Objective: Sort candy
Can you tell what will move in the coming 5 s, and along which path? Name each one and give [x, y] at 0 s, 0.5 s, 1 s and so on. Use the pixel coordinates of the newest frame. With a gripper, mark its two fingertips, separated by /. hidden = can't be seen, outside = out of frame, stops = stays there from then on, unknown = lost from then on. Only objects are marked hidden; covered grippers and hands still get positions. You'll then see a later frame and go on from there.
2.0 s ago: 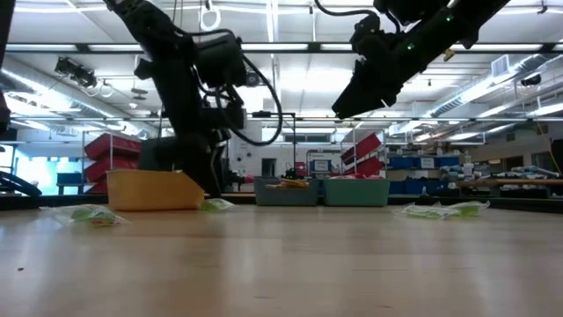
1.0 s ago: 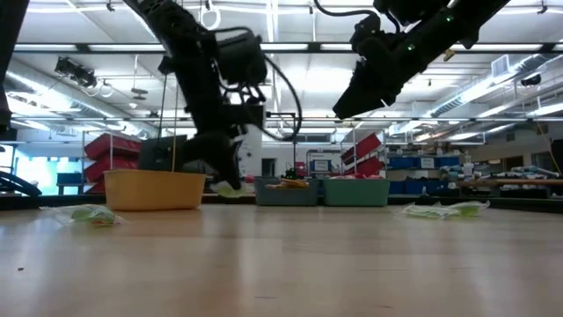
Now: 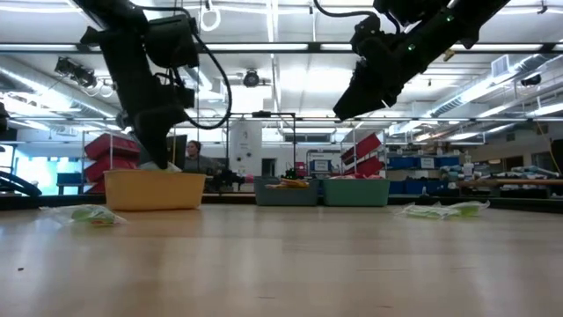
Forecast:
yellow plastic bin: [155, 190] [155, 190] [155, 190] [155, 190] [183, 190] [214, 191] stops
green wrapped candy: [429, 211] [429, 211] [429, 211] [429, 211] [429, 211] [429, 211] [412, 209] [301, 123] [247, 131] hidden hidden
robot's left gripper: [164, 167]/[164, 167] [169, 160]/[172, 162] [198, 136]/[198, 136] [166, 173]/[166, 173] [217, 185]/[217, 185] [251, 135]/[251, 135] [227, 108]/[227, 108] [210, 82]/[210, 82] [208, 75]/[208, 75] [207, 83]/[207, 83] [207, 87]/[207, 87]
robot's right gripper: [335, 112]/[340, 117] [344, 120]/[349, 127] [404, 164]/[409, 168] [434, 186]/[438, 187] [436, 201]/[441, 203] [422, 196]/[434, 198] [413, 218]/[420, 216] [306, 128]/[307, 129] [247, 130]/[247, 130] [241, 153]/[247, 155] [294, 144]/[295, 144]

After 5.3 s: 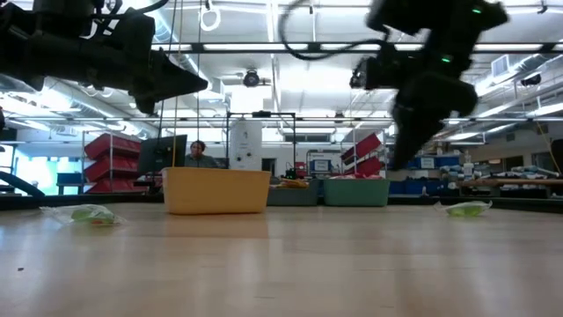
green wrapped candy: [464, 209] [464, 209] [429, 194] [365, 171] [293, 150] [221, 129] hidden hidden hidden hidden hidden
robot's right gripper: [391, 169]/[390, 169] [470, 205]/[466, 201] [468, 216]/[467, 214] [314, 135]/[315, 135] [234, 139]/[234, 139] [225, 136]/[232, 139] [230, 143]/[241, 144] [247, 156]/[254, 158] [366, 147]/[364, 148] [529, 167]/[526, 167] outside

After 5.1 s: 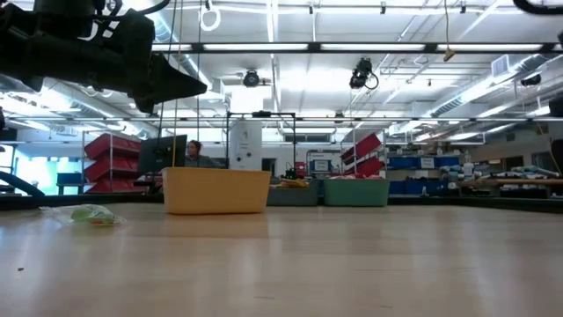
green wrapped candy: hidden hidden hidden [331, 103] [252, 100] [215, 135] hidden hidden hidden hidden hidden
robot's right gripper: outside outside outside [307, 104]/[307, 104] [258, 118]/[258, 118] [225, 151]/[226, 151] [223, 151]/[234, 151] [286, 146]/[286, 146] [457, 165]/[457, 165] outside outside

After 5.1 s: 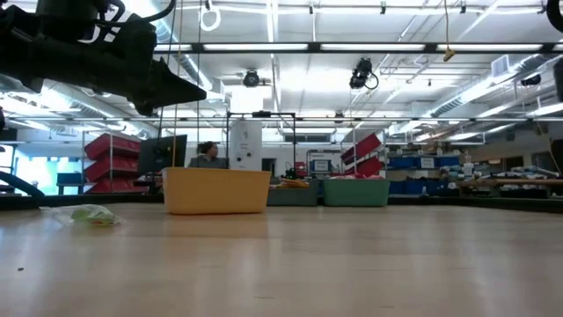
green wrapped candy: hidden hidden [371, 154] [268, 153] hidden hidden hidden hidden hidden hidden hidden
robot's left gripper: [206, 95]/[206, 95] [206, 95]/[206, 95] [206, 93]/[206, 93] [206, 92]/[206, 92] [206, 92]/[206, 92] [208, 87]/[208, 87] [219, 81]/[219, 81] [162, 91]/[162, 91] [57, 152]/[44, 148] [76, 214]/[43, 217] [73, 219]/[71, 219]
robot's right gripper: outside outside [368, 144]/[368, 144] [267, 150]/[267, 150] [247, 164]/[251, 164] [242, 152]/[245, 155] [248, 152]/[253, 152] [316, 153]/[316, 153] [339, 145]/[339, 145] [338, 141]/[338, 141] [337, 141]/[337, 141]

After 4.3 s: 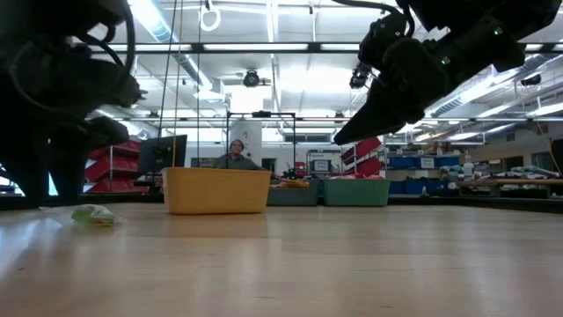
green wrapped candy: [86, 215] [91, 216] [119, 173] [185, 144] [201, 165] hidden hidden hidden hidden hidden hidden
robot's left gripper: [68, 202]/[38, 202] [73, 228]/[51, 232] [107, 173]/[107, 173] [190, 144]/[190, 144] [193, 169]/[192, 169] [199, 152]/[193, 153] [60, 149]/[57, 148] outside outside outside [130, 158]/[130, 158]

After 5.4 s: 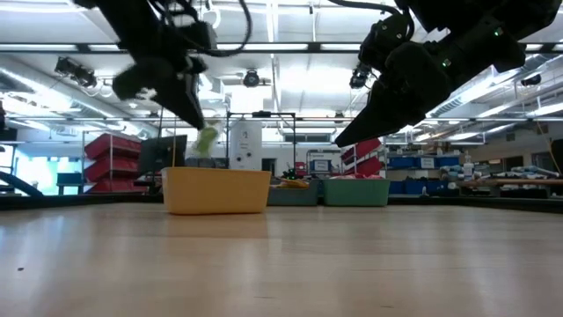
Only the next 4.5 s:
green wrapped candy: [206, 139] [222, 166] hidden hidden hidden hidden hidden hidden hidden hidden
robot's left gripper: [201, 127]/[201, 127] [220, 160]/[219, 161] [230, 137]/[225, 143] [221, 188]/[221, 188] [244, 185]/[244, 185] [258, 195]/[258, 195] [226, 186]/[226, 186] [196, 184]/[196, 184] [204, 180]/[204, 180] [203, 176]/[203, 176]

